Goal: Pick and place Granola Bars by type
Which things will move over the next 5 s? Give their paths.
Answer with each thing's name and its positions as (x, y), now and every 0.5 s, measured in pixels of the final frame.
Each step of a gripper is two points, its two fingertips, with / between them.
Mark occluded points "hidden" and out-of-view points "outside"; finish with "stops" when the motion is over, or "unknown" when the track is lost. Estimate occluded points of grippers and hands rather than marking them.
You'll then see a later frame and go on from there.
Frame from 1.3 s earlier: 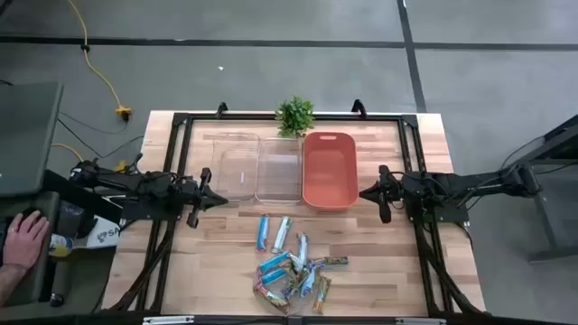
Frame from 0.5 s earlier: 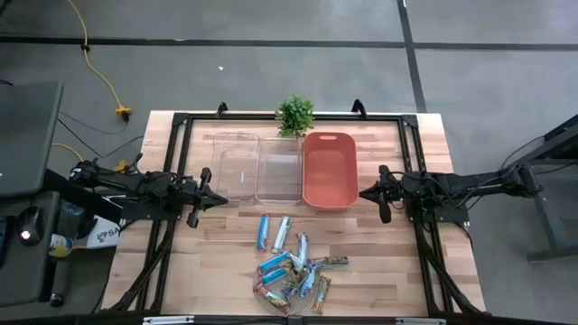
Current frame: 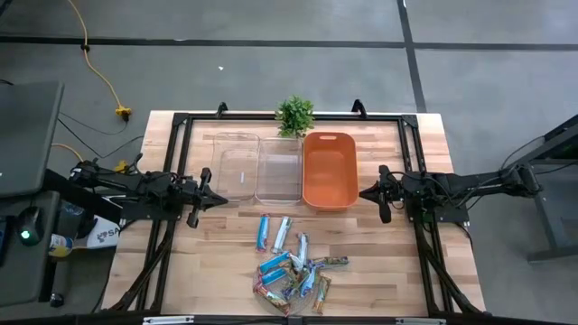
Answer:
robot's right gripper: (358, 195)/(358, 195) (358, 195)/(358, 195) (358, 195)/(358, 195) (358, 195)/(358, 195) (358, 190)/(358, 190) (358, 189)/(358, 189) (362, 207)/(362, 207) (368, 213)/(368, 213) (366, 211)/(366, 211) (317, 224)/(317, 224) (284, 228)/(284, 228)

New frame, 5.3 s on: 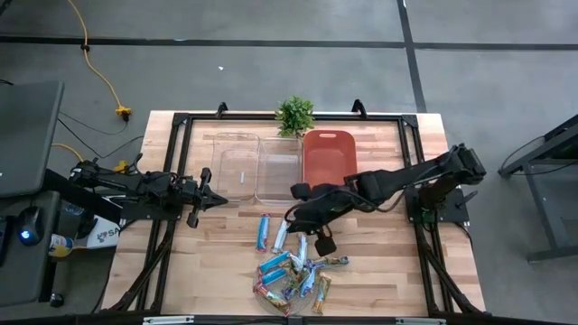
robot's right gripper: (289, 232)/(289, 232) (323, 229)/(323, 229) (329, 256)/(329, 256) (315, 267)/(312, 264) (316, 277)/(308, 267) (315, 275)/(307, 266) (312, 279)/(303, 270) (309, 276)/(301, 267) (309, 276)/(301, 267) (307, 273)/(301, 267) (305, 270)/(303, 268)

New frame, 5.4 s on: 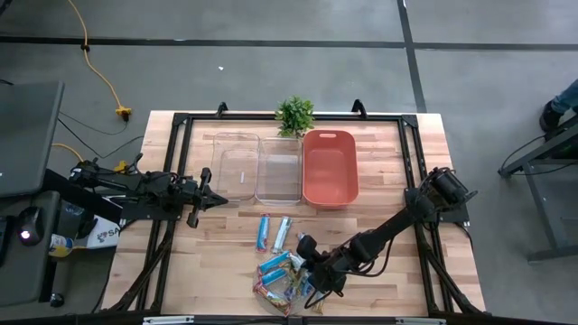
purple and green granola bar: (294, 283) (292, 269) (282, 226) (290, 197) (302, 130) (314, 124) (326, 128) (327, 144) hidden hidden (336, 177)
robot's right gripper: (304, 269)/(303, 268) (298, 261)/(297, 259) (296, 221)/(296, 219) (304, 196)/(304, 193) (319, 141)/(321, 138) (355, 104)/(358, 102) (337, 128)/(340, 127) (337, 157)/(338, 156) (338, 166)/(339, 164) (339, 170)/(342, 167) (337, 169)/(340, 162)

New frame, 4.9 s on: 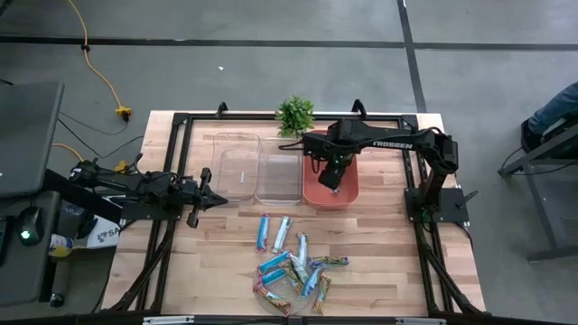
robot's right gripper: (339, 169)/(343, 162) (326, 173)/(329, 164) (321, 216)/(318, 206) (337, 262)/(331, 253) (328, 290)/(321, 283) (324, 294)/(315, 286) (322, 288)/(311, 279) (319, 284)/(309, 274) (317, 282)/(310, 274) (317, 279)/(314, 276) (323, 280)/(321, 278)

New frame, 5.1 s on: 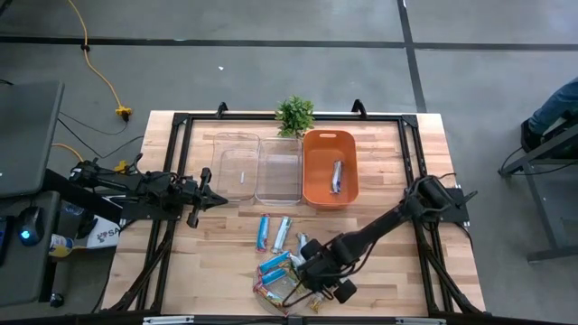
blue granola bar: hidden hidden hidden (291, 146) hidden hidden (329, 154) (327, 163) (317, 171) stops
robot's right gripper: (323, 281)/(321, 279) (301, 291)/(300, 289) (264, 224)/(263, 221) (296, 139)/(297, 137) (327, 137)/(328, 136) (330, 159)/(331, 158) (325, 159)/(326, 159) (323, 166)/(325, 166) (323, 165)/(326, 165) (332, 157)/(333, 155) (343, 173)/(341, 167)

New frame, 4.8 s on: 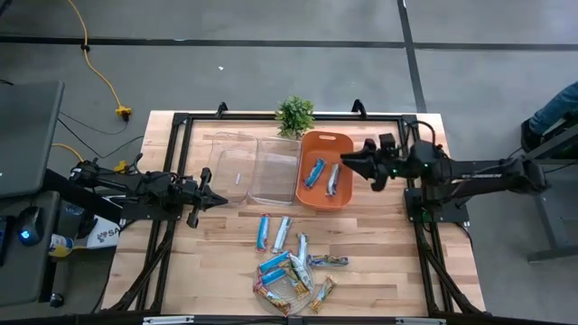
robot's right gripper: (341, 162)/(340, 158) (346, 194)/(344, 186) (350, 215)/(348, 206) (347, 237)/(345, 228) (342, 255)/(341, 247) (334, 266)/(333, 257) (336, 267)/(336, 253) (338, 265)/(339, 252) (336, 267)/(335, 254) (334, 267)/(333, 253) (334, 263)/(333, 252)

